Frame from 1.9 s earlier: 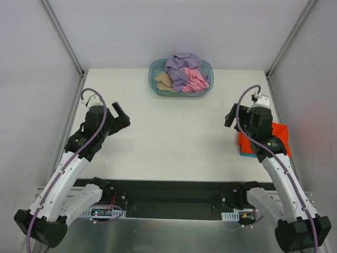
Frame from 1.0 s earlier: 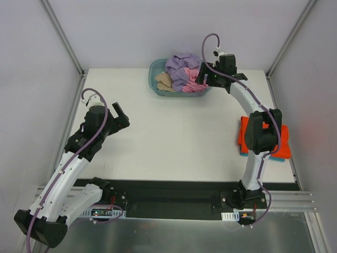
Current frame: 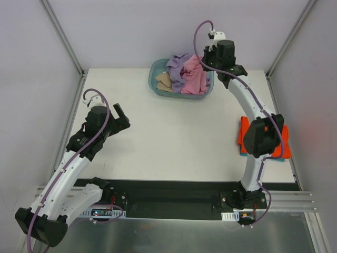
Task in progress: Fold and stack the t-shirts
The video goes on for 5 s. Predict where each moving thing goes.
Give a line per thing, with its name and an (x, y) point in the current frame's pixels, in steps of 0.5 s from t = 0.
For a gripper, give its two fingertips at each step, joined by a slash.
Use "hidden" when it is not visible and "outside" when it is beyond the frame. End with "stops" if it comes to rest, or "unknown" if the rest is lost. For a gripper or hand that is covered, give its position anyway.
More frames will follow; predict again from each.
pink t-shirt: (194, 76) (200, 69) (195, 74) (186, 86) (178, 117) (186, 144) (187, 144) (188, 144) (188, 143) (191, 138) (197, 124)
robot's left gripper: (109, 126)/(127, 119) (109, 127)/(127, 120) (107, 128)/(126, 121) (109, 129)/(127, 122) (110, 133)/(127, 125) (125, 142)/(142, 134) (143, 144)/(154, 137) (155, 143)/(156, 143) (153, 145)/(153, 144) (152, 142)/(152, 142) (139, 114)/(139, 114)
robot's right gripper: (202, 62)/(202, 62) (210, 38)/(210, 38) (208, 20)/(208, 20) (198, 21)/(198, 20) (192, 82)/(192, 82) (215, 134)/(226, 131) (215, 129)/(233, 126) (185, 163)/(196, 154) (173, 164)/(180, 158) (181, 157)/(181, 157) (236, 114)/(236, 114)

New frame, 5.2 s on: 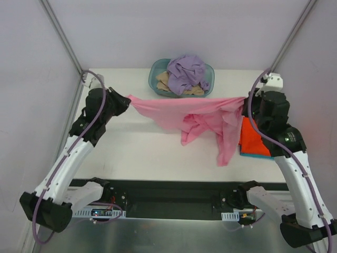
pink t-shirt: (199, 119) (175, 103) (164, 132) (159, 151) (158, 155) (161, 148) (162, 140) (162, 134) (163, 133) stops
robot's left gripper: (128, 99)/(129, 99) (87, 76)/(87, 76) (83, 78)/(83, 77) (99, 119)/(115, 109) (113, 153)/(128, 142) (123, 148)/(136, 136) (125, 129)/(139, 119) (122, 153)/(135, 141) (124, 149)/(138, 137) (121, 141)/(135, 130) (101, 165)/(114, 150)
robot's right gripper: (246, 100)/(246, 100) (258, 83)/(258, 83) (234, 89)/(235, 89) (205, 116)/(222, 114) (187, 141)/(204, 134) (198, 133)/(211, 131) (203, 114)/(218, 113) (197, 139)/(212, 137) (194, 138)/(209, 139) (198, 131)/(213, 131) (218, 121)/(237, 124)

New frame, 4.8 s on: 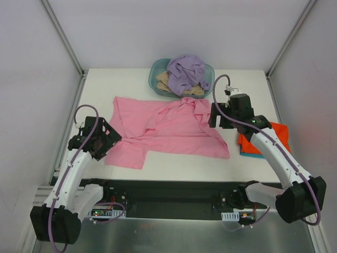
pink t-shirt: (163, 131) (163, 131) (163, 131) (163, 132) (163, 132) (163, 132) (163, 132) (164, 128) (168, 121) (160, 151) (163, 156)
robot's left gripper: (105, 153)/(120, 139) (102, 170)/(109, 159) (107, 162)/(108, 161) (109, 159)/(109, 159) (110, 156)/(110, 155) (110, 156)/(110, 155) (110, 155)/(110, 154) (104, 124)/(104, 124) (57, 80)/(58, 79) outside (68, 48)/(69, 47)
robot's right gripper: (210, 122)/(227, 122) (221, 123)/(239, 125) (221, 123)/(240, 126) (227, 150)/(244, 158) (226, 154)/(234, 161) (224, 156)/(230, 161) (226, 159)/(226, 159) (233, 127)/(233, 127) (280, 95)/(280, 95) (328, 115)/(328, 115) (269, 92)/(269, 92)

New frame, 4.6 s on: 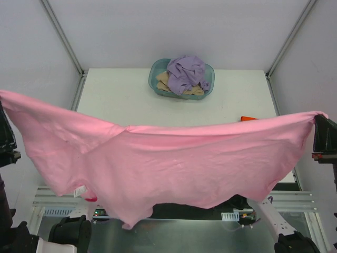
pink t-shirt: (158, 161) (164, 155) (170, 150) (170, 151) (171, 154) (171, 156) stops
robot's left gripper: outside (92, 66)/(93, 65) (116, 93)/(117, 93) (118, 105)/(119, 105) (116, 128)/(116, 128) (118, 144)/(118, 144) (119, 150)/(120, 150) (120, 151)/(121, 150) (125, 130)/(126, 130) (126, 124)/(127, 124) (126, 126)/(127, 125)
robot's right gripper: (320, 112)/(320, 112) (252, 98)/(252, 98) (231, 108)/(231, 108) (231, 107)/(231, 107) (236, 107)/(236, 107) (237, 108)/(237, 108) (239, 121)/(241, 121) (222, 116)/(231, 117) (165, 148)/(171, 143) (151, 150)/(156, 145) (144, 146)/(150, 143)

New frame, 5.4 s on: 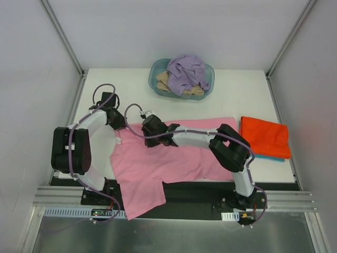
pink t-shirt: (171, 158) (171, 158) (171, 158) (171, 158) (171, 158) (170, 158) (169, 154) (165, 137) (164, 131) stops
robot's left gripper: (126, 126)/(126, 126) (126, 131)/(126, 131) (126, 143)/(126, 142) (127, 159)/(128, 158) (119, 164)/(133, 150) (131, 138)/(144, 126) (129, 129)/(141, 117) (128, 111)/(140, 100) (127, 101)/(139, 91) (127, 127)/(141, 117) (127, 151)/(141, 140)
robot's right gripper: (146, 144)/(147, 143) (149, 147)/(149, 147) (158, 154)/(158, 154) (160, 157)/(160, 157) (162, 161)/(176, 156) (195, 130)/(211, 131) (207, 126)/(222, 129) (205, 114)/(219, 118) (206, 110)/(220, 113) (202, 137)/(217, 141) (208, 148)/(223, 155)

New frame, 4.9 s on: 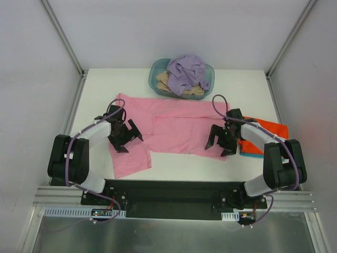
pink t-shirt: (164, 131) (164, 131) (164, 131) (164, 131) (164, 131) (165, 131) (166, 130) (167, 129) (168, 126) (169, 122) (169, 118)
robot's left gripper: (128, 151)/(142, 140) (126, 151)/(140, 139) (114, 164)/(128, 150) (113, 179)/(120, 171) (116, 175)/(117, 173) (116, 169)/(116, 168) (117, 163)/(117, 163) (118, 153)/(119, 153) (121, 130)/(121, 130) (119, 115)/(120, 115) (119, 105)/(120, 105)
robot's right gripper: (206, 148)/(221, 154) (209, 147)/(224, 153) (210, 141)/(225, 145) (209, 143)/(224, 147) (210, 143)/(225, 147) (215, 152)/(231, 159) (218, 156)/(225, 160) (223, 154)/(223, 154) (223, 139)/(223, 139) (225, 128)/(225, 129) (226, 121)/(226, 121)

